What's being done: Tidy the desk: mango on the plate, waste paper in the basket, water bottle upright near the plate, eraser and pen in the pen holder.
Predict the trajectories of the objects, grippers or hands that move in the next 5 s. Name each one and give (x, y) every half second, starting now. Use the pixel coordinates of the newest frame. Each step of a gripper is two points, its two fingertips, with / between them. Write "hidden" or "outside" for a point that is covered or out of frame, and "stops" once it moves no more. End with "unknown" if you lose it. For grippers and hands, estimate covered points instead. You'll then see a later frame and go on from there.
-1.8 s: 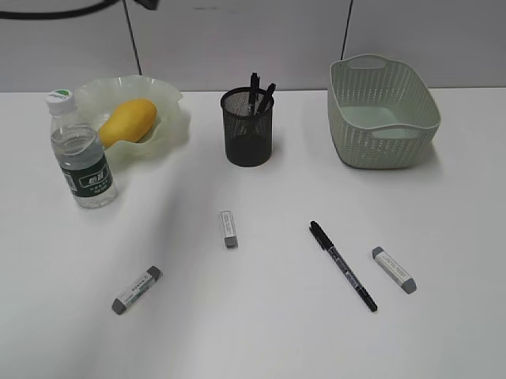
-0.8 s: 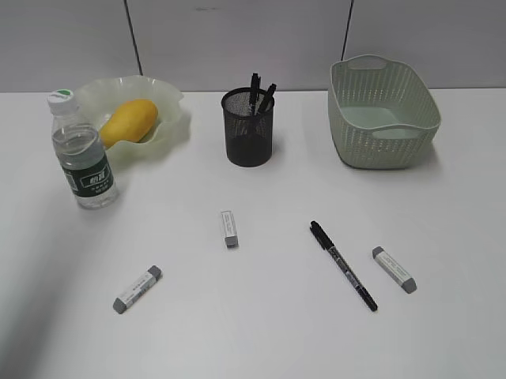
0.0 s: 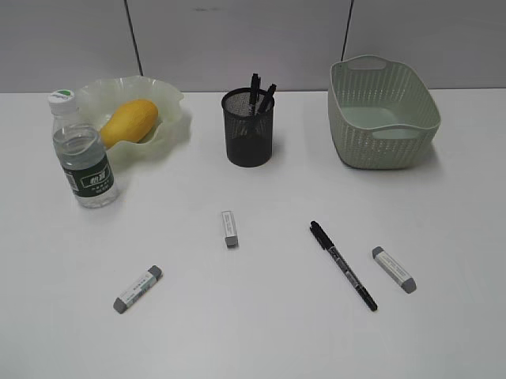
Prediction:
robot's right gripper: outside outside outside outside outside outside outside outside (372, 196)/(426, 185) (329, 253)/(372, 238) (314, 264)/(355, 250)

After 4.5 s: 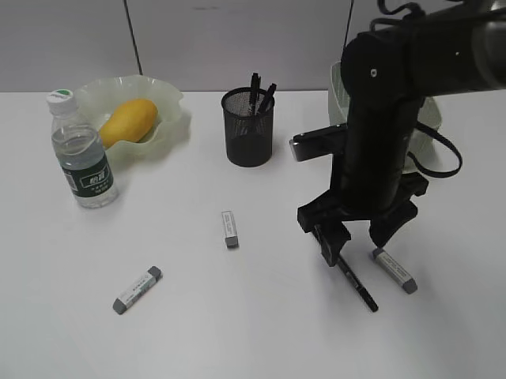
black marker pen: (343, 266) (343, 266) (340, 268) (333, 270) (319, 255) (291, 185) (263, 115) (251, 64) (258, 37) (249, 40) (251, 58)
robot's right gripper: (329, 254)/(372, 239) (314, 265)/(355, 251) (309, 271)/(341, 262) (311, 266)/(332, 260) (312, 263)/(319, 261) (270, 248)/(277, 246) (241, 136)/(249, 135) (278, 52)/(286, 51) (262, 28)/(269, 27) (246, 34)/(252, 33) (250, 57)/(256, 56)

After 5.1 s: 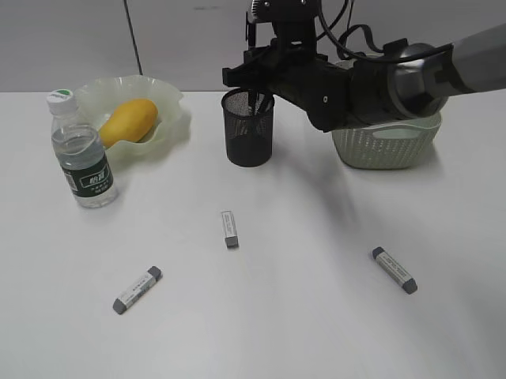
black marker pen: (251, 62) (249, 81) (239, 113) stops
robot's right gripper: (250, 59)/(256, 58) (248, 75)/(257, 74) (236, 82)/(263, 78) (246, 103)/(276, 98) (345, 104)/(379, 103) (486, 120)/outside outside outside stops

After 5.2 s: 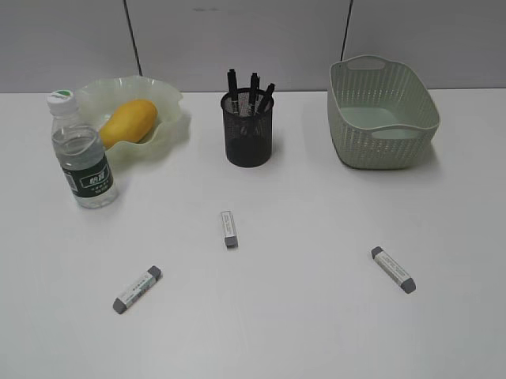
grey eraser with white sleeve: (137, 290) (137, 290) (137, 290) (137, 290) (137, 290) (137, 290) (137, 290) (137, 290) (137, 290) (137, 290) (151, 251)
robot's left gripper: outside outside outside outside outside outside outside outside/(23, 300) (101, 251)/(129, 269) (123, 269)/(147, 287) (133, 277)/(151, 291)

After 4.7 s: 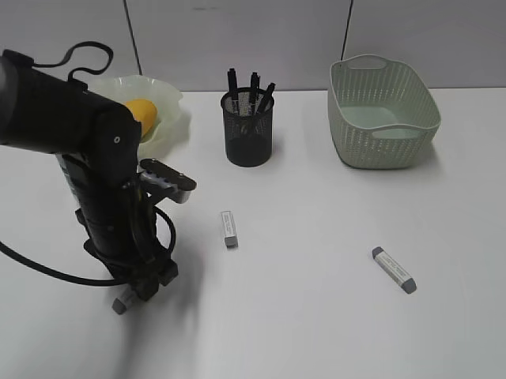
grey eraser with white sleeve: (137, 290) (160, 230) (183, 169) (205, 109) (226, 49) (245, 56) hidden hidden hidden hidden hidden
robot's left gripper: (127, 274)/(150, 291) (135, 278)/(148, 290) (143, 269)/(152, 276) (204, 104)/(215, 108) (224, 28)/(235, 30) (249, 45)/(259, 47) (246, 55)/(261, 57) (236, 44)/(267, 49) (213, 23)/(249, 26) outside outside/(5, 23)

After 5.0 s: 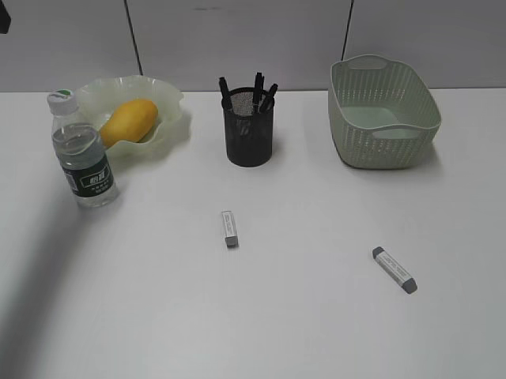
robot's left gripper: outside/(2, 24) outside outside stops
robot's right gripper: outside outside outside outside outside outside outside outside outside outside (453, 216)/(492, 213)

